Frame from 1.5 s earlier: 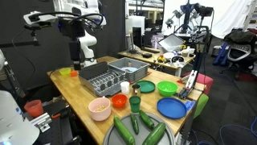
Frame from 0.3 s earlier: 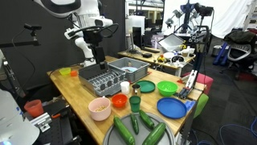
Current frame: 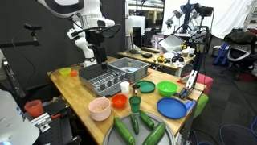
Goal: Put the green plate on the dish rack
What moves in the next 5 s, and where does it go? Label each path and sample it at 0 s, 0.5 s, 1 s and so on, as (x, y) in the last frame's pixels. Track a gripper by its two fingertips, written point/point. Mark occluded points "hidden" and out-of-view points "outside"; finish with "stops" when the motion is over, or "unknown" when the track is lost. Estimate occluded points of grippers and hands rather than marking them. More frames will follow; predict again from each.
gripper: (105, 68)/(100, 64) (108, 66)/(103, 61) (121, 58)/(114, 53) (132, 65)/(124, 59) (133, 65)/(125, 59) (133, 65)/(125, 59) (142, 65)/(133, 59) (148, 76)/(139, 69) (147, 77)/(139, 71) (146, 80)/(139, 73) (151, 88)/(143, 82)

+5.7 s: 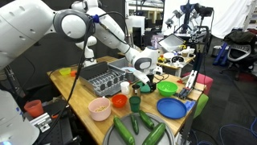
gripper: (151, 92)/(144, 86) (152, 93)/(145, 88) (153, 95)/(145, 90) (152, 96)/(145, 91) (150, 94)/(147, 92) (148, 92)/(148, 92) (148, 92)/(148, 92) (149, 93)/(149, 92) (151, 91)/(150, 90) (150, 90)/(150, 89) (153, 88)/(153, 87)

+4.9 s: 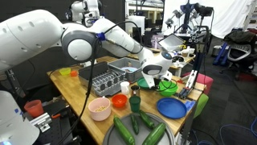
dark green plate: (147, 83) (149, 79) (148, 73) (140, 68) (130, 64) (120, 60) (118, 61) (117, 62) (114, 64) (113, 65) (112, 65)
gripper: (152, 89)/(152, 88) (156, 84)/(155, 84) (156, 78)/(156, 78) (151, 66)/(151, 66) (140, 58)/(139, 58) (128, 57)/(127, 57) (127, 59)/(126, 59) (126, 59)/(125, 59) (122, 59)/(121, 59) (119, 58)/(119, 58) (118, 58)/(118, 58)

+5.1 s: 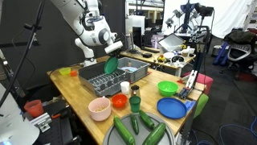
dark green plate: (111, 65) (111, 65) (111, 65) (111, 66) (111, 67) (111, 68) (110, 69) stops
gripper: (118, 58)/(118, 58) (119, 56)/(119, 56) (115, 56)/(114, 56) (115, 56)/(114, 57) (114, 57)/(113, 58) (113, 58)/(113, 58) (111, 59)/(111, 60) (110, 62)/(108, 65) (112, 53)/(106, 59) (112, 48)/(105, 55) (111, 49)/(104, 55)

